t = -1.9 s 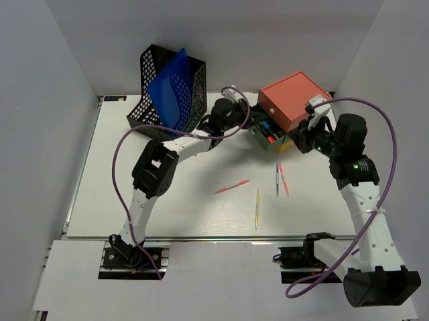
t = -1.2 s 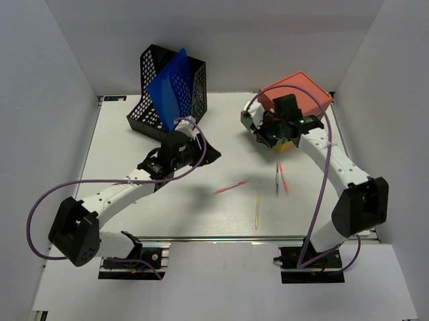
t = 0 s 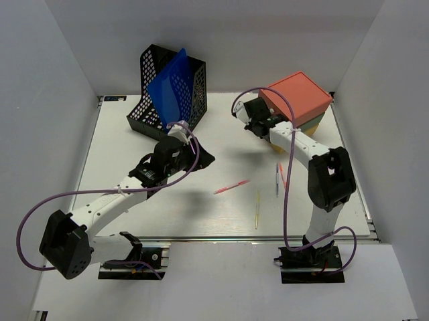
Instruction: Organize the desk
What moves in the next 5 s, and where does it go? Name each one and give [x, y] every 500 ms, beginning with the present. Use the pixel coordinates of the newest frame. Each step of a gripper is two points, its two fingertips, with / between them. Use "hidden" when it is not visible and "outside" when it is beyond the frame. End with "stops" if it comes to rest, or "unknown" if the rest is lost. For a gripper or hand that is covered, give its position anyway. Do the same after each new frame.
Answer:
robot's left gripper: [205, 159]/[214, 158] [204, 160]/[215, 158] [205, 160]/[216, 158] [241, 152]/[241, 152] [256, 143]/[261, 138] [260, 139]/[264, 134] [264, 136]/[268, 130] [268, 136]/[270, 132] [268, 136]/[269, 134] [257, 144]/[258, 141] [249, 145]/[253, 138]
robot's right gripper: [271, 128]/[271, 128] [274, 122]/[274, 122] [269, 126]/[269, 126] [253, 139]/[262, 125] [275, 130]/[275, 130] [284, 131]/[284, 131] [286, 130]/[286, 130] [289, 130]/[289, 130] [288, 130]/[288, 130] [287, 133]/[287, 133] [282, 150]/[289, 144]

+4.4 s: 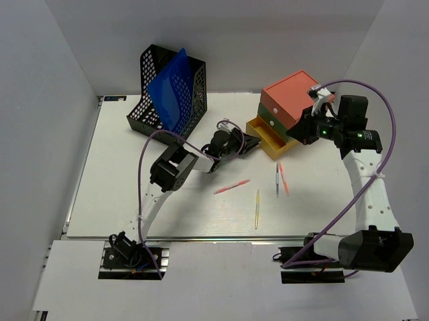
orange pen: [284, 179] [284, 179] [284, 179] [284, 179] [284, 179] [283, 177] [280, 170] [273, 141] [268, 130] hidden hidden
blue pen: [278, 180] [278, 180] [278, 180] [278, 180] [278, 180] [276, 180] [271, 183] [266, 186] stops
robot's left gripper: [259, 142]/[260, 140] [251, 147]/[255, 140] [234, 142]/[237, 137] [226, 146]/[229, 145] [203, 164]/[210, 164] [200, 169]/[207, 168] [201, 173]/[210, 173] [208, 181]/[217, 183] [211, 185]/[221, 188] [216, 179]/[225, 185] [227, 181]/[233, 189]
robot's right gripper: [287, 132]/[287, 132] [282, 145]/[289, 140] [284, 169]/[285, 167] [286, 187]/[291, 184] [284, 188]/[290, 185] [285, 182]/[286, 182] [286, 179]/[286, 179] [275, 147]/[275, 147] [271, 135]/[271, 135] [267, 139]/[272, 135] [262, 154]/[265, 150]

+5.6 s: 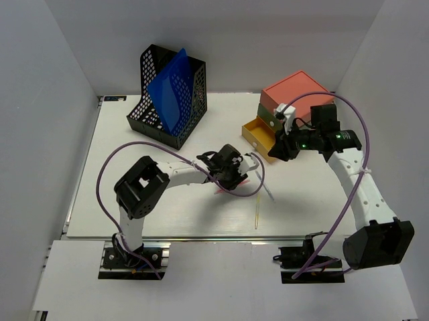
pink pen: [232, 187] [236, 181] [253, 159] [264, 136] [265, 135] [269, 137] [266, 139] [261, 140] [261, 140] [261, 140] hidden
blue pen: [265, 187] [265, 187] [265, 187] [265, 187] [265, 187] [265, 187] [265, 187] [265, 187] [265, 187] [267, 185] [265, 159]
robot's left gripper: [231, 181]/[235, 188] [232, 183]/[233, 184] [256, 156]/[257, 156] [261, 133]/[262, 132] [262, 134]/[262, 134] [264, 130]/[268, 123] [248, 130]/[249, 130] [209, 172]/[222, 171] [206, 175]/[219, 174] [210, 176]/[222, 176] [218, 177]/[230, 178]
robot's right gripper: [268, 153]/[272, 149] [276, 146]/[279, 142] [291, 140]/[291, 140] [295, 138]/[295, 138] [297, 140]/[297, 140] [289, 148]/[291, 146] [275, 172]/[279, 167] [266, 191]/[274, 183] [264, 187]/[271, 182] [266, 185]/[268, 183] [264, 174]/[264, 174]

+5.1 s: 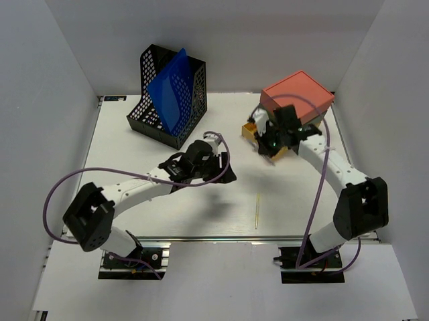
blue pen: [264, 151] [263, 133] [266, 135] [263, 140] [262, 141] [262, 141] [262, 141] hidden [262, 141] stops
yellow pen: [257, 209] [257, 209] [257, 209] [257, 209] [257, 209] [257, 209] [251, 208] [250, 183] [261, 146] [268, 131] [266, 139]
robot's left gripper: [224, 177]/[236, 178] [236, 183]/[249, 183] [244, 190]/[258, 190] [248, 195]/[262, 195] [251, 206]/[262, 208] [254, 207]/[258, 208] [249, 208]/[249, 208] [247, 193]/[247, 193] [266, 133]/[266, 133] [269, 129]/[269, 129] [263, 132]/[269, 127]
robot's right gripper: [261, 152]/[261, 152] [263, 130]/[263, 130] [265, 134]/[270, 130] [271, 135]/[271, 135] [286, 139]/[286, 139] [291, 141]/[291, 141] [292, 142]/[292, 142] [296, 142]/[296, 142] [302, 145]/[302, 145] stops

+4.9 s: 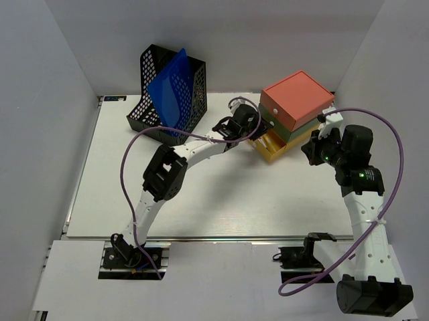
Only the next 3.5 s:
robot's left gripper: [265, 130]/[271, 126] [261, 130]/[261, 130] [207, 166]/[217, 164] [186, 185]/[196, 181] [186, 192]/[196, 188] stops
robot's right gripper: [303, 147]/[303, 147] [286, 164]/[290, 160] [267, 168]/[267, 168] [260, 152]/[260, 152] [265, 146]/[265, 146] [269, 139]/[269, 139] [273, 137]/[273, 137] [268, 145]/[268, 145]

